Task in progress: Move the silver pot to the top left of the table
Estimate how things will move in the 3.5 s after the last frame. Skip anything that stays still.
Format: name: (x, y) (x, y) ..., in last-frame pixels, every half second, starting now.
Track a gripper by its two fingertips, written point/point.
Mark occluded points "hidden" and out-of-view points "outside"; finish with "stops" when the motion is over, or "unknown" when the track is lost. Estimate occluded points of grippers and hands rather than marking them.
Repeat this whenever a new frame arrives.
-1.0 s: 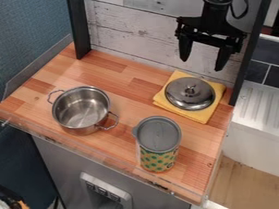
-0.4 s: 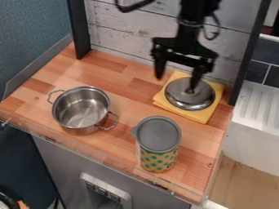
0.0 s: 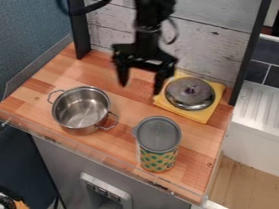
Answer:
silver pot: (82, 110) (83, 110) (87, 107) (89, 94) (87, 79) (86, 73) (89, 71) (89, 72)
black robot gripper: (123, 86)/(156, 95) (99, 98)/(130, 105) (103, 108)/(127, 113) (107, 96)/(118, 99) (107, 81)/(114, 84) (105, 76)/(111, 78) (106, 76)/(112, 78) (100, 61)/(119, 65)

